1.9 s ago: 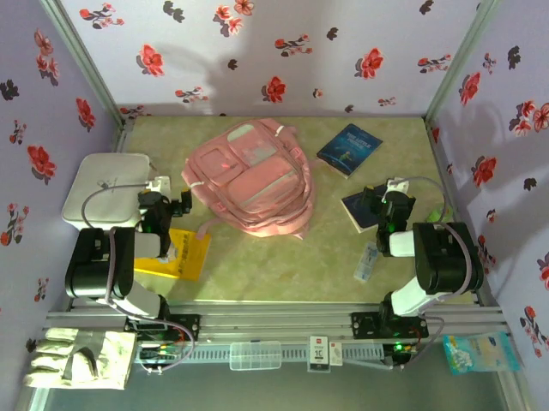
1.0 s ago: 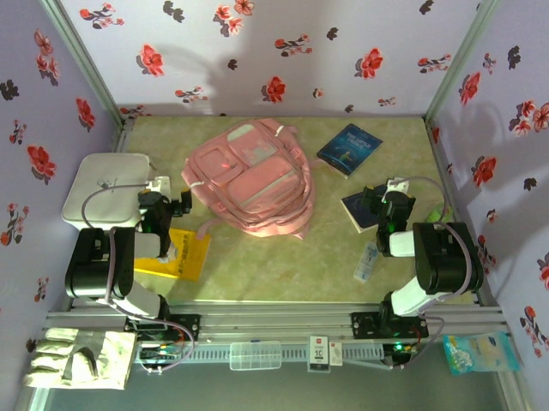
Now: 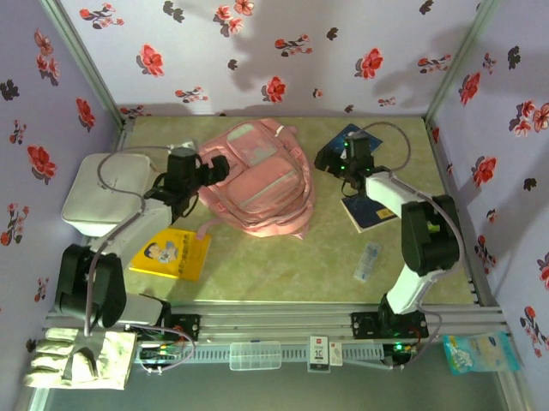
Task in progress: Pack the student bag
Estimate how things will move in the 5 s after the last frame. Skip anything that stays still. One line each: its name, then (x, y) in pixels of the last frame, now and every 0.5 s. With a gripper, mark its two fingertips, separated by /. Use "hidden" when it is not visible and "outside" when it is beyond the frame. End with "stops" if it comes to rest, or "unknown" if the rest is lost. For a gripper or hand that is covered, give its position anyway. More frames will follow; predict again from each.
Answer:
pink backpack: (251, 177) (251, 177) (253, 171) (241, 173) stops
robot's left gripper: (195, 169)/(222, 161) (225, 204)/(245, 194) (221, 186)/(240, 177) (190, 168)/(215, 162) (238, 163)/(263, 172) (260, 178)/(273, 184) (262, 182)/(269, 186) (257, 178)/(259, 179) (241, 162)/(242, 162) stops
robot's right gripper: (321, 159)/(343, 167) (304, 173)/(314, 179) (299, 183)/(306, 187) (283, 180)/(298, 191) (327, 159)/(353, 172) (334, 165)/(360, 178) (326, 166)/(350, 178) (319, 170)/(344, 181) (294, 168)/(309, 171) (286, 171)/(296, 170) (282, 172)/(290, 169)

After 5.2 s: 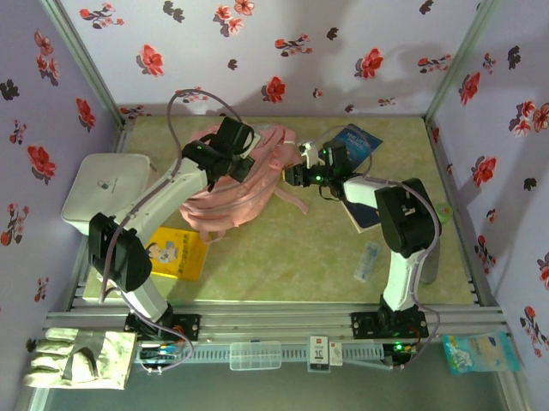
robot's left gripper: (238, 160)/(238, 160) (238, 160)/(239, 160) (244, 164)/(245, 164) (260, 169)/(260, 169) (262, 168)/(262, 168) (256, 160)/(256, 160) (256, 160)/(256, 161) (256, 165)/(257, 166) (234, 164)/(248, 165) (242, 205)/(253, 203) (249, 198)/(257, 197)
robot's right gripper: (283, 173)/(289, 170) (283, 173)/(285, 172) (286, 186)/(286, 186) (276, 210)/(277, 210) (285, 199)/(297, 196) (286, 168)/(296, 177) (278, 167)/(286, 179) (267, 166)/(272, 179) (263, 174)/(264, 178) (254, 167)/(255, 170) (253, 166)/(254, 169)

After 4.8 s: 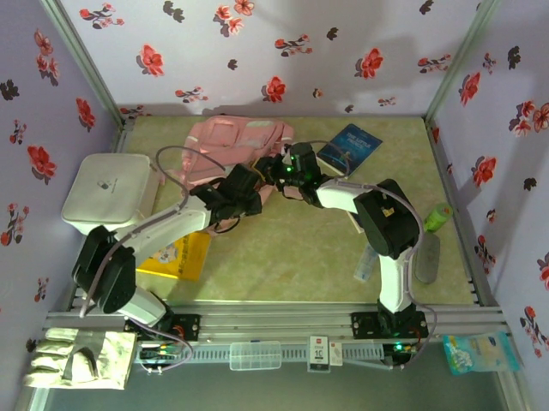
robot's left gripper: (248, 204)/(256, 202) (250, 196)/(256, 194) (249, 198)/(254, 196) (248, 199)/(256, 197) (250, 198)/(256, 196) (249, 197)/(250, 197) (232, 207)/(232, 207) (228, 210)/(228, 210) (247, 209)/(248, 209) (249, 211)/(250, 211) (249, 212)/(253, 212)
robot's right gripper: (253, 166)/(254, 169) (253, 166)/(254, 169) (252, 168)/(254, 170) (252, 167)/(253, 170) (252, 167)/(253, 169) (252, 167)/(253, 169) (254, 169)/(255, 170) (258, 170)/(260, 175) (267, 178)/(271, 186) (268, 186)/(270, 189) (268, 185)/(269, 188)

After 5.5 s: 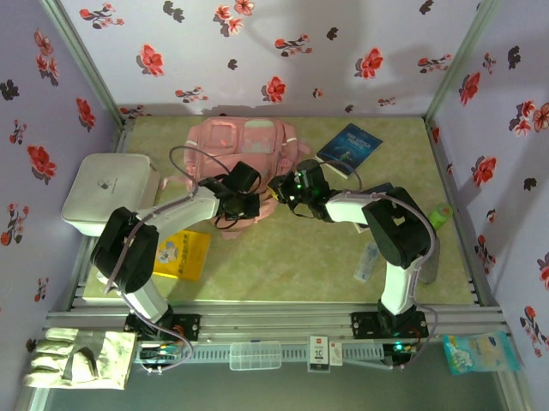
pink backpack: (242, 170) (243, 170) (244, 170) (249, 171) (252, 172) (252, 170) (252, 168) (253, 166) stops
robot's left gripper: (251, 211)/(251, 211) (241, 213)/(241, 213) (222, 216)/(222, 216) (247, 212)/(247, 212) (256, 218)/(257, 218) (253, 220)/(254, 220) (233, 216)/(233, 216) (239, 207)/(240, 207) (259, 212)/(259, 212) (258, 213)/(258, 213) (227, 206)/(227, 206)
robot's right gripper: (268, 185)/(270, 188) (271, 188)/(272, 190) (281, 186)/(282, 187) (301, 175)/(313, 188) (294, 197)/(306, 211) (294, 200)/(298, 206) (299, 194)/(302, 197) (305, 179)/(318, 191) (304, 194)/(317, 210) (299, 205)/(306, 214) (301, 205)/(305, 209)

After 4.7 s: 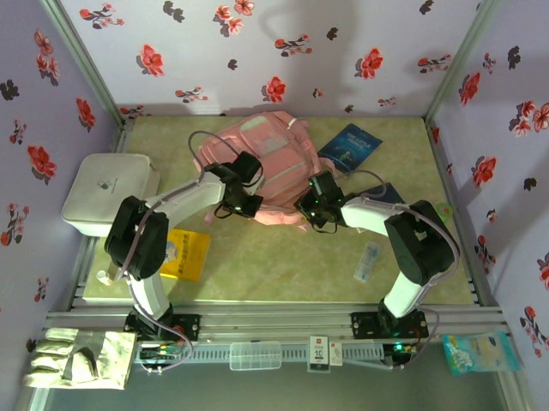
yellow book: (171, 253) (171, 253) (171, 253) (171, 253) (171, 253) (183, 251) (199, 249) stops
robot's left gripper: (250, 212)/(250, 212) (218, 197)/(218, 197) (206, 178)/(206, 178) (181, 184)/(199, 182) (165, 237)/(194, 225) (170, 236)/(198, 223) (204, 233)/(231, 227) (202, 217)/(229, 207) (166, 255)/(191, 240) (174, 257)/(191, 244) (179, 259)/(196, 246)
robot's right gripper: (299, 206)/(304, 212) (300, 203)/(303, 207) (283, 197)/(288, 203) (288, 179)/(307, 192) (301, 171)/(325, 182) (294, 172)/(320, 183) (292, 171)/(317, 182) (279, 174)/(305, 182) (223, 210)/(246, 204) (216, 229)/(233, 221) (218, 232)/(232, 224)

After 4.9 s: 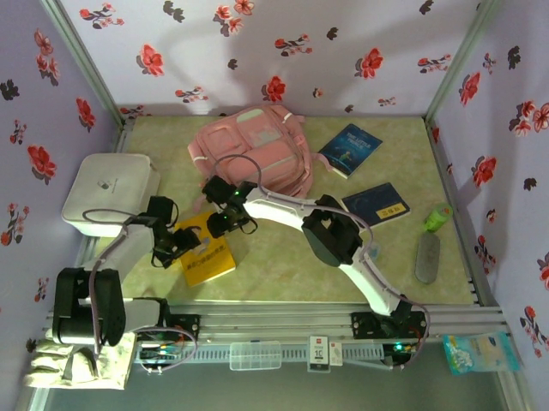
yellow book: (202, 249) (205, 242) (209, 232) (210, 217) (212, 201) (215, 183) (221, 161) (227, 139) (230, 135) (242, 143) (256, 151)
robot's left gripper: (177, 259)/(195, 246) (182, 258)/(199, 246) (191, 236)/(201, 226) (196, 234)/(200, 230) (190, 220)/(193, 218) (216, 172)/(218, 170) (223, 150)/(224, 148) (222, 139)/(223, 137) (222, 139)/(223, 137) (216, 153)/(220, 144) (213, 175)/(240, 170)
robot's right gripper: (217, 232)/(232, 224) (219, 231)/(232, 224) (223, 226)/(232, 221) (223, 225)/(233, 220) (227, 210)/(247, 205) (260, 174)/(280, 187) (258, 153)/(265, 175) (248, 156)/(255, 178) (249, 144)/(250, 159) (253, 152)/(254, 154) (298, 152)/(300, 154)

